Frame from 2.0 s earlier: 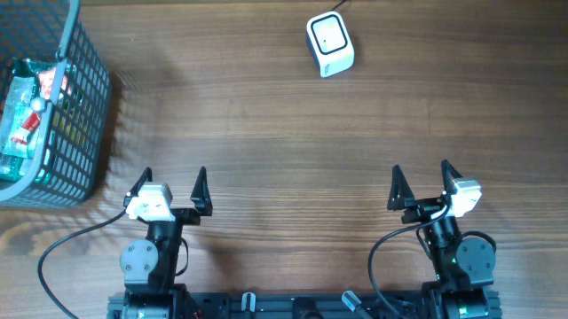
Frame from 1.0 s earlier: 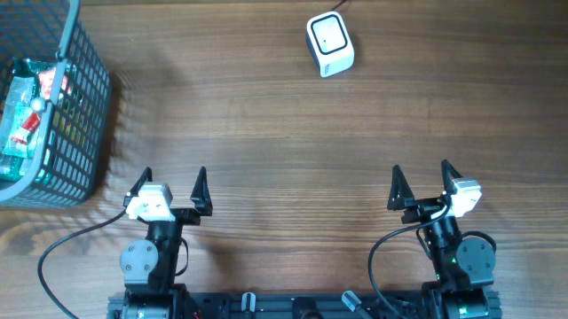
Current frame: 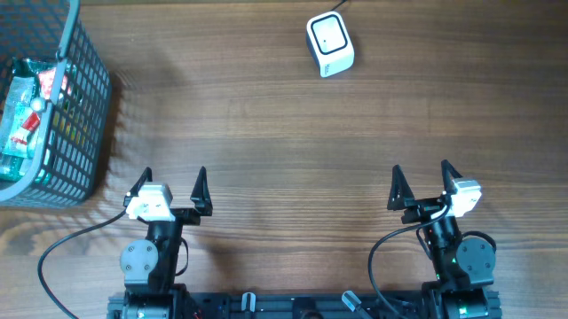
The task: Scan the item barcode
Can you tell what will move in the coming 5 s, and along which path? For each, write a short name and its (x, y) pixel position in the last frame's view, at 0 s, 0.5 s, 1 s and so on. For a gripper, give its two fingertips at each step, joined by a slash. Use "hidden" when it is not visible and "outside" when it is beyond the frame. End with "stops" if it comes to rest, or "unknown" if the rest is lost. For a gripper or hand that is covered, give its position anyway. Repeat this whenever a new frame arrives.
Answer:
robot's left gripper: (155, 169)/(201, 169) (155, 169)/(201, 169) (155, 169)/(201, 169) (155, 169)/(201, 169) (155, 169)/(201, 169) (155, 169)/(201, 169) (155, 163)/(203, 169) (100, 117)/(164, 114) (69, 29)/(133, 17) outside outside/(17, 82)

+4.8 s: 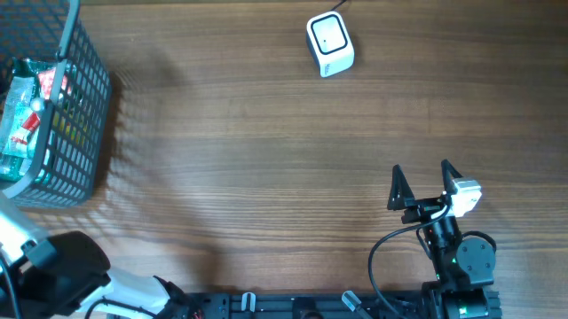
small yellow bottle with silver cap: (59, 121) (59, 121) (59, 121) (59, 121) (37, 102) hidden (122, 62) (297, 110) hidden hidden hidden
robot's left gripper: outside outside/(36, 95) (31, 122)/(63, 104) (45, 119)/(62, 109) (41, 111)/(53, 104) outside (100, 57)/(116, 52) (295, 90)/(305, 90) (362, 129)/(372, 129) (354, 133)/(386, 135) (360, 138)/(379, 140)

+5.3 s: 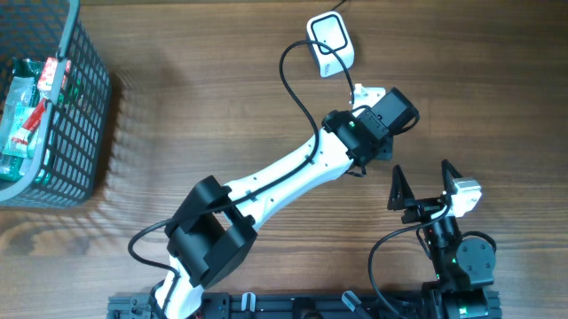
robot's left gripper: (364, 140)/(380, 141) (359, 116)/(401, 122) outside outside outside/(41, 61) (41, 75)/(82, 72) (59, 85)/(88, 82) (64, 91)/(93, 88) (43, 68)/(71, 66) outside/(30, 29) (18, 63)/(61, 56)

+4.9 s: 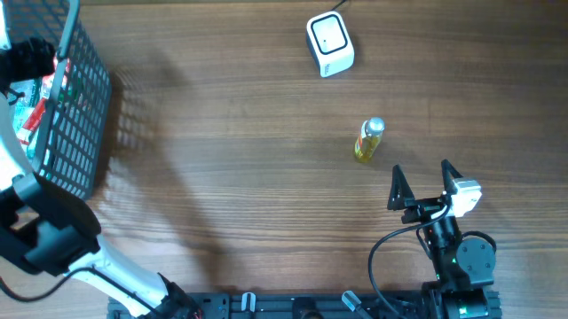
green container with pink carton top: (59, 81) (59, 81) (59, 81) (59, 81) hidden (62, 9) (234, 43) hidden hidden (323, 144) (323, 144)
robot's left gripper: (8, 55)/(53, 49) (40, 72)/(79, 64) (57, 86)/(89, 79) (64, 84)/(83, 80) outside/(8, 11) (62, 16)/(95, 16) (251, 70)/(277, 72) (290, 124)/(313, 122) (307, 133)/(336, 131) (289, 104)/(330, 103) outside

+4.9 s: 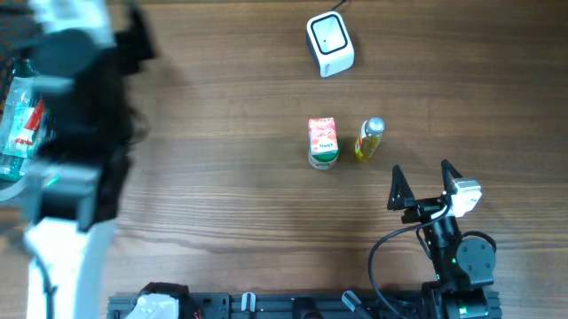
green and white flat packet: (28, 121) (28, 121) (28, 121) (28, 121) (28, 121) (27, 116) hidden (154, 69) (211, 95) (238, 129) (245, 136)
red stick sachet: (35, 112) (35, 112) (35, 112) (35, 112) (37, 109) (28, 100) hidden (138, 27) (210, 62) (252, 114) (273, 127)
robot's left gripper: (38, 16)/outside outside outside/(20, 113) (4, 127)/(49, 125) (24, 133)/(57, 131) (35, 128)/(37, 128) outside (89, 54)/(92, 54) (223, 106)/(225, 106) (237, 139)/(249, 139) (230, 145)/(270, 147)

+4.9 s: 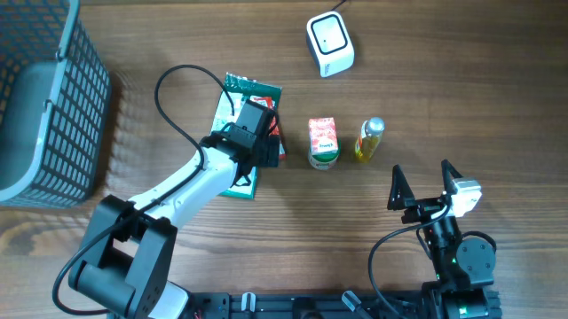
green and white flat packet: (245, 136) (244, 136) (242, 136) (237, 136) (235, 136) (233, 136) stops
red stick sachet: (271, 127) (283, 127) stops
robot's left gripper: (230, 145)/(270, 147) (245, 131)/(246, 131) (236, 144)/(236, 144) (234, 152)/(244, 151) (228, 134)/(238, 132) (219, 155)/(227, 154) (210, 159)/(224, 157) (213, 146)/(213, 146) (214, 165)/(215, 165) (209, 167)/(210, 166) (176, 135)/(182, 133)

